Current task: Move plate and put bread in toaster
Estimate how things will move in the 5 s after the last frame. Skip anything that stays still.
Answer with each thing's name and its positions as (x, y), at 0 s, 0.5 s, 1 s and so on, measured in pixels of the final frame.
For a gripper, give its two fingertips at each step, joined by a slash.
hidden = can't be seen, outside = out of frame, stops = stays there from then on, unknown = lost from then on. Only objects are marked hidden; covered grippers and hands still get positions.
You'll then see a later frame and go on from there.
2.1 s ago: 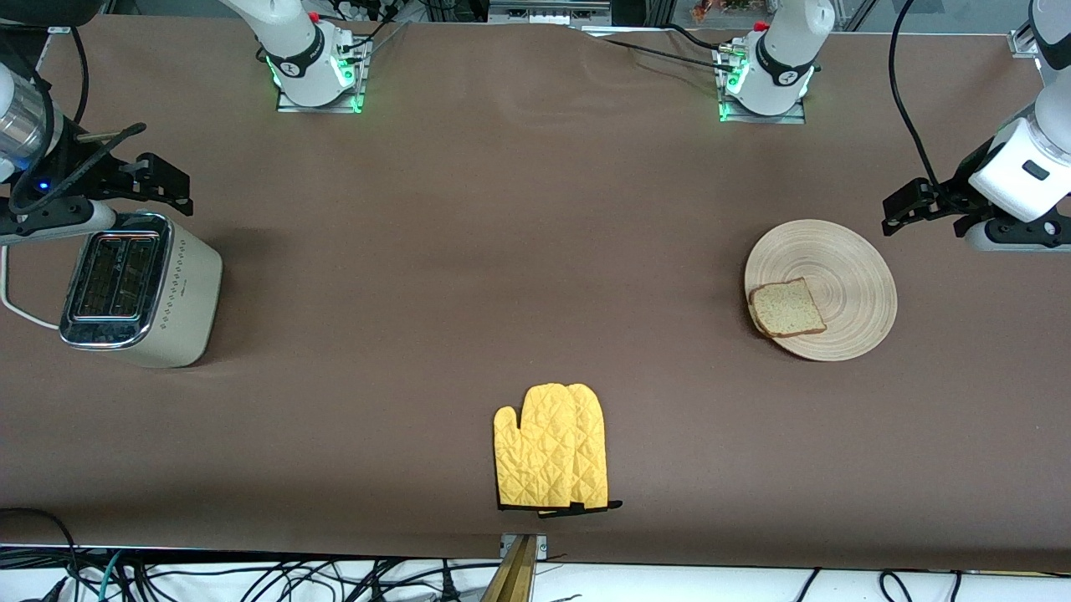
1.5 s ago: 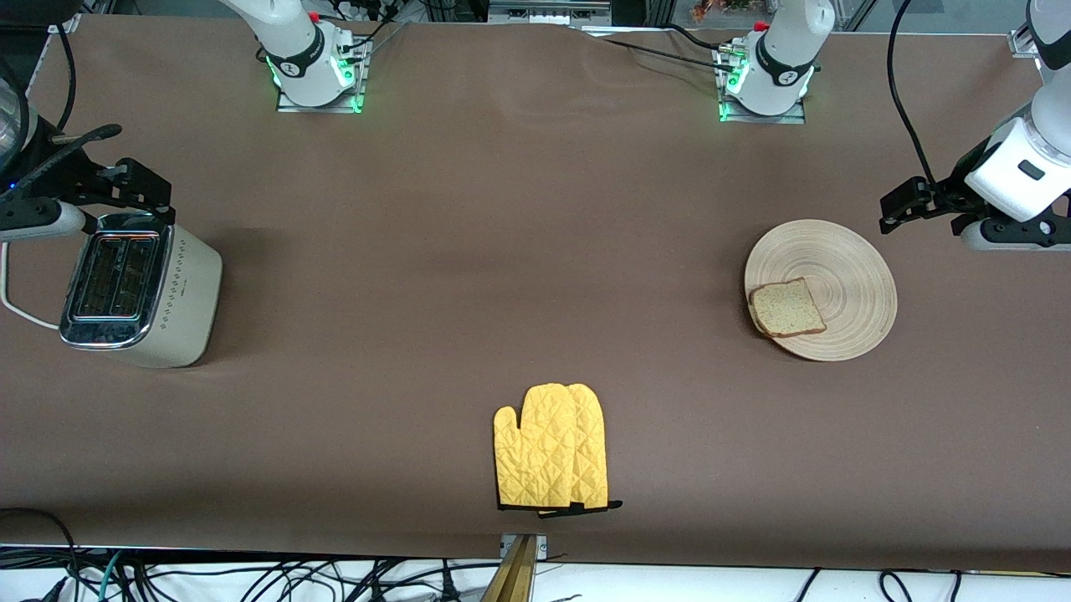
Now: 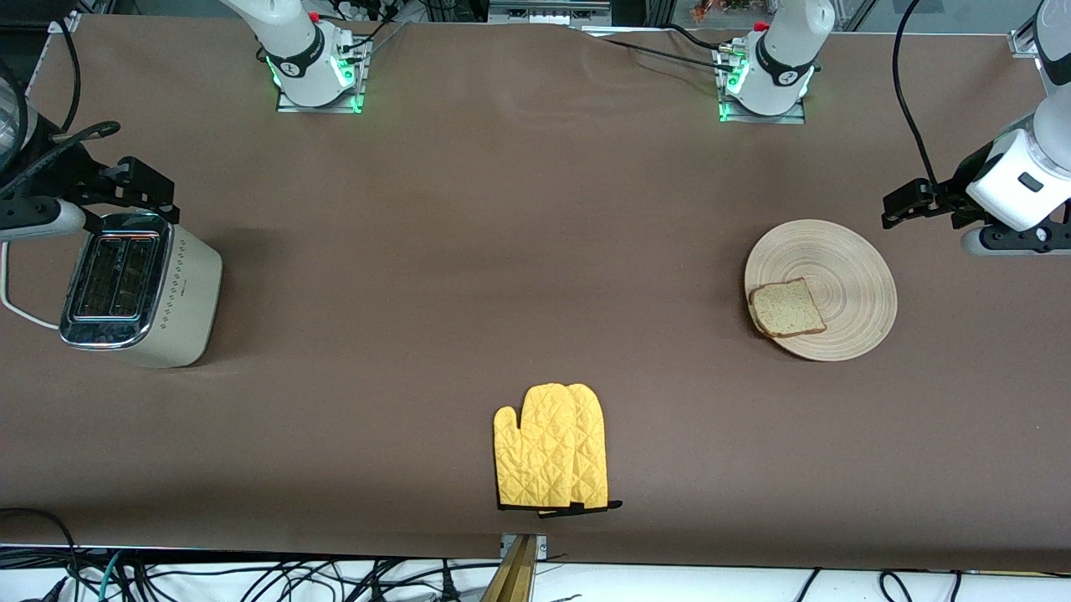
round wooden plate: (820, 289) (820, 289) (820, 289) (820, 289) (820, 289) (818, 288) (806, 288) (746, 289) (635, 277) (576, 276) (574, 279)
slice of bread: (787, 308) (787, 308) (787, 308) (787, 308) (787, 308) (783, 303) (766, 294) (706, 294) (597, 279) (539, 278) (538, 280)
robot's left gripper: (887, 222)/(952, 221) (913, 242)/(960, 233) (934, 265)/(959, 261) (920, 273)/(924, 280) (894, 287)/(896, 296) (874, 289)/(875, 297) (869, 291)/(869, 292) (807, 301)/(807, 302) (689, 300)/(689, 301) (628, 298)/(629, 300) (627, 301)/(632, 307)

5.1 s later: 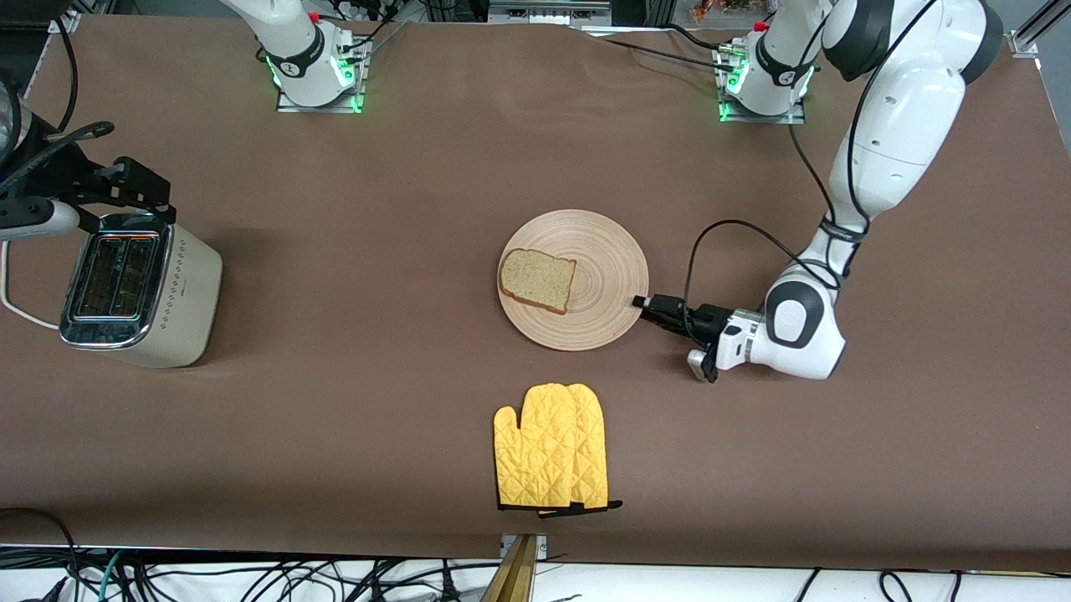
slice of bread: (537, 281) (537, 281) (537, 281) (537, 281) (537, 281) (536, 281) (537, 282) (539, 283) (538, 284) (536, 284) (512, 279)
robot's left gripper: (635, 300)/(643, 310) (744, 308)/(766, 337) (826, 300)/(870, 327) (879, 271)/(945, 287) (868, 229)/(935, 231) (876, 226)/(940, 227) stops
robot's right gripper: (103, 231)/(171, 222) (168, 234)/(231, 223) (380, 258)/(433, 258) (453, 266)/(498, 270) (473, 268)/(511, 275) (485, 267)/(518, 274) (499, 271)/(508, 273) (492, 269)/(516, 274) (496, 270)/(513, 274) (502, 269)/(506, 270) (500, 266)/(501, 267)

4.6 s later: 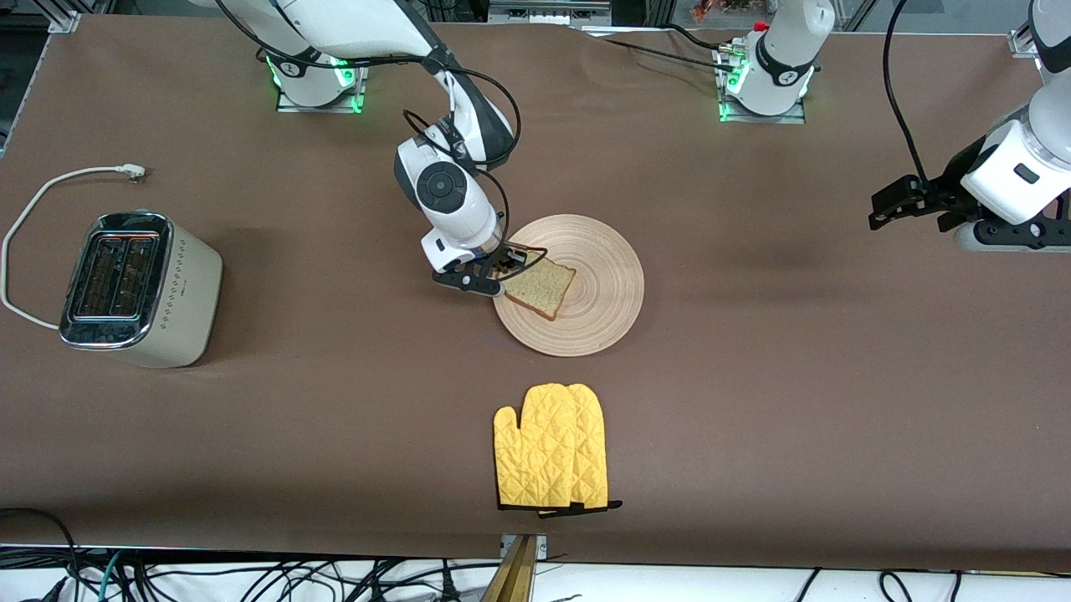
slice of bread: (535, 284) (508, 278) (454, 276) (334, 284) (187, 288) (113, 267) (97, 261) (99, 268) (106, 281) (116, 286) (127, 283)
robot's right gripper: (503, 269)/(506, 270) (495, 265)/(497, 265) (439, 256)/(441, 256) (295, 276)/(297, 275) (141, 283)/(144, 282) (56, 259)/(59, 258) (39, 248)/(42, 247) (41, 257)/(44, 256) (45, 273)/(48, 272) (50, 280)/(63, 278) (48, 286)/(113, 279)

